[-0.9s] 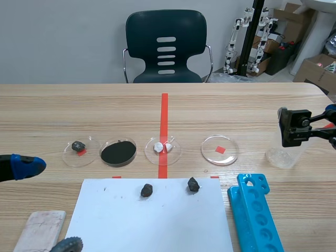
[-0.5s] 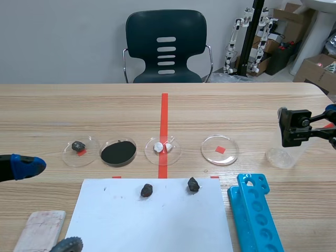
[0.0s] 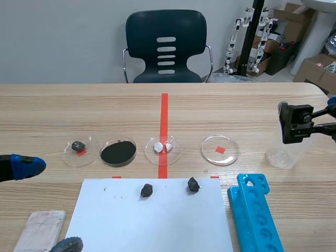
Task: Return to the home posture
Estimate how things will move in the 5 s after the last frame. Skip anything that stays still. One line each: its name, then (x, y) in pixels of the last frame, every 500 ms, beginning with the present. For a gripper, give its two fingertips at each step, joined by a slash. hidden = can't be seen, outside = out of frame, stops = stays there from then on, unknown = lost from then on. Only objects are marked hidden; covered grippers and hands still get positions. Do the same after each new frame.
robot's left gripper: (46, 176)/(76, 245) (46, 176)/(76, 245) (46, 176)/(76, 245) (46, 176)/(76, 245) (46, 176)/(76, 245) (46, 176)/(76, 245) (46, 176)/(76, 245) (46, 176)/(76, 245) (46, 176)/(76, 245) (46, 176)/(77, 245) (33, 159)/outside
robot's right gripper: (288, 101)/outside (277, 105)/(332, 92) (262, 142)/(317, 115) (256, 150)/(314, 118) (256, 179)/(314, 138) (260, 211)/(316, 162) (262, 217)/(317, 168) (262, 217)/(317, 168) (259, 219)/(319, 166) stops

